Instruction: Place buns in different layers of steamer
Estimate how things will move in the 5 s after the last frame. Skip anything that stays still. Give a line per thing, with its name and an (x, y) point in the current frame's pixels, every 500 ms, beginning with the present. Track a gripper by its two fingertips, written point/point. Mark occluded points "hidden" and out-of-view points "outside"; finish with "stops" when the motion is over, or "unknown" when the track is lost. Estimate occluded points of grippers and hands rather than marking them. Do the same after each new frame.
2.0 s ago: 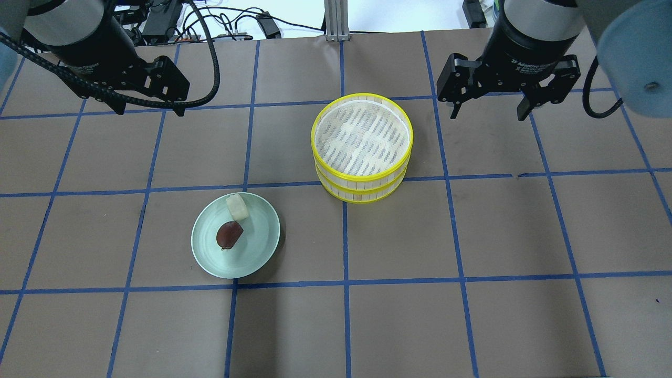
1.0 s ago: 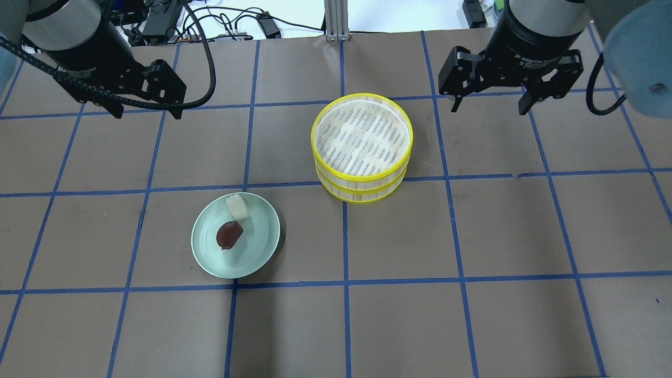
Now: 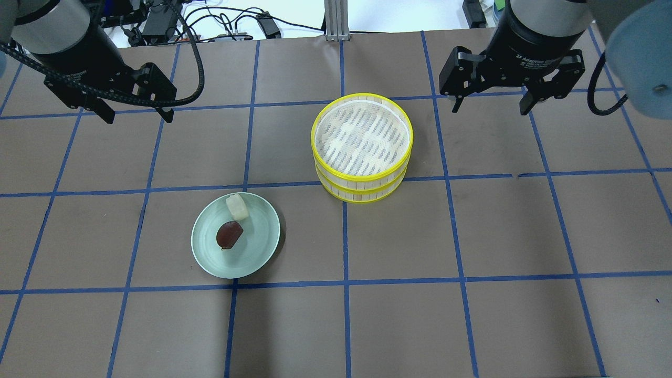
white bun: (237, 207) (237, 207) (237, 207) (237, 207) (237, 207) (237, 207) (237, 207) (237, 205) (236, 175) (263, 124) (303, 111)
yellow-rimmed steamer tray: (361, 142) (361, 142) (361, 142) (361, 142) (361, 142) (361, 142) (362, 136) (372, 135) (403, 129) (434, 118) (450, 128)
robot's left gripper: (116, 120)/(170, 119) (133, 142)/(184, 139) (156, 167)/(202, 159) (185, 185)/(226, 172) (202, 202)/(240, 189) (212, 208)/(248, 196) (221, 213)/(253, 201) (232, 213)/(246, 208) (235, 176)/(240, 175) (263, 125)/(266, 124) (304, 109)/(307, 108)
robot's right gripper: (456, 106)/(518, 110) (456, 108)/(518, 111) (453, 107)/(513, 110) (419, 102)/(468, 103) (399, 126)/(438, 129) (398, 133)/(426, 136) (410, 136)/(414, 136) (421, 134)/(425, 135) (468, 124)/(473, 124) (510, 114)/(516, 114) (526, 120)/(533, 120)

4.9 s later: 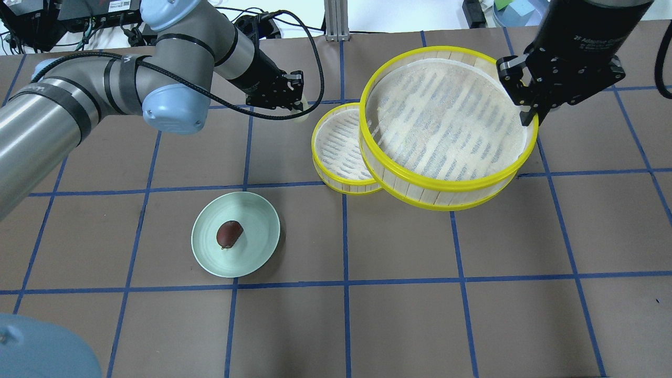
white bun: (298, 110) (326, 116) (341, 122) (350, 132) (351, 138) hidden hidden hidden hidden hidden hidden
yellow-rimmed steamer tray: (448, 128) (458, 126) (462, 130) (464, 132) (455, 120) (422, 108) (372, 119) (358, 131) stops
robot's left gripper: (298, 109)/(301, 108) (330, 115)/(333, 114) (341, 126)/(355, 121) (337, 126)/(369, 113) (324, 123)/(358, 111) (279, 121)/(313, 114) (230, 139)/(266, 141) (212, 179)/(248, 185) (208, 215)/(243, 222) (206, 225)/(240, 233) (212, 228)/(244, 236)
robot's right gripper: (524, 120)/(531, 120) (534, 118)/(540, 118) (539, 121)/(546, 121) (540, 125)/(547, 125) (533, 117)/(539, 117) (490, 96)/(495, 96) (425, 114)/(430, 114) (409, 128)/(413, 128) stops

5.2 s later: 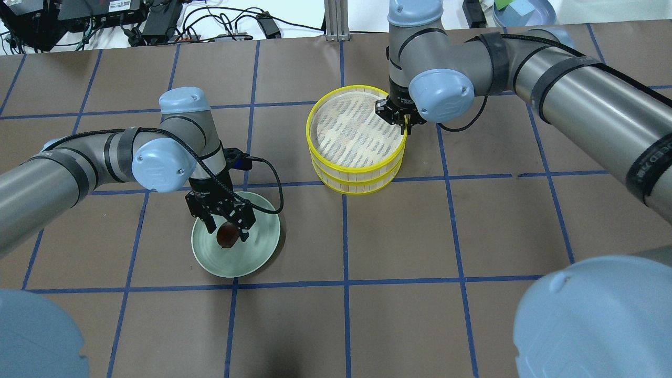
brown bun: (229, 234) (231, 235) (227, 216) (218, 182) (211, 155) (204, 144) (196, 136) (188, 128) (192, 126) (200, 126) (214, 125)
yellow-rimmed steamer tray: (356, 133) (357, 134) (356, 138) (354, 149) stops
yellow-rimmed steamer tray: (357, 149) (357, 149) (356, 153) (357, 166) stops
robot's left gripper: (214, 232)/(245, 239) (219, 236)/(242, 241) (223, 222)/(230, 224) (214, 183)/(219, 185) (207, 153)/(211, 154) (199, 137)/(203, 138) (180, 124)/(185, 125) (182, 124)/(187, 125) (181, 125)/(185, 126) (183, 128)/(188, 130) (210, 121)/(215, 122)
robot's right gripper: (405, 130)/(409, 130) (405, 132)/(408, 132) (406, 138)/(409, 138) (405, 146)/(409, 146) (406, 149)/(410, 148) (403, 143)/(407, 143) (407, 146)/(410, 146) (406, 149)/(412, 149) (397, 128)/(433, 128) (421, 112)/(480, 111) (434, 123)/(499, 123)

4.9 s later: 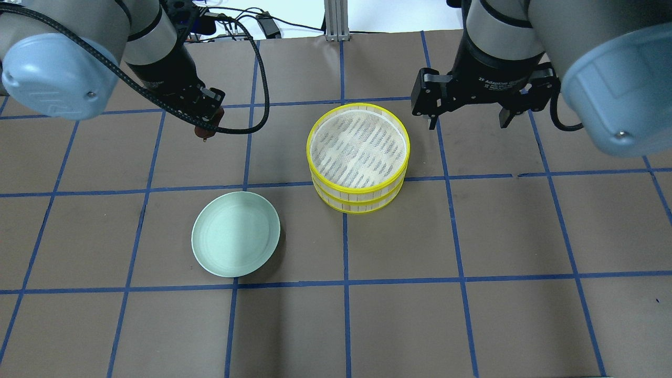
brown bun: (207, 126) (247, 121) (286, 116) (323, 115) (346, 126) (337, 141) (349, 160) stops
robot's left gripper: (204, 124)/(209, 125) (243, 105)/(248, 105) (281, 105)/(285, 103) (323, 116)/(328, 115) (344, 126)/(349, 125) (332, 124)/(365, 112) (325, 122)/(365, 108) (283, 121)/(325, 117) (207, 124)/(253, 127) (150, 131)/(201, 132) (132, 121)/(187, 122)
robot's right gripper: (434, 123)/(498, 122) (434, 127)/(498, 126) (434, 127)/(499, 126) (435, 127)/(499, 126) (434, 127)/(498, 126) (434, 127)/(499, 126) (431, 127)/(494, 127) (419, 127)/(480, 127) (431, 118)/(492, 118) (448, 114)/(510, 114) (449, 114)/(511, 115)

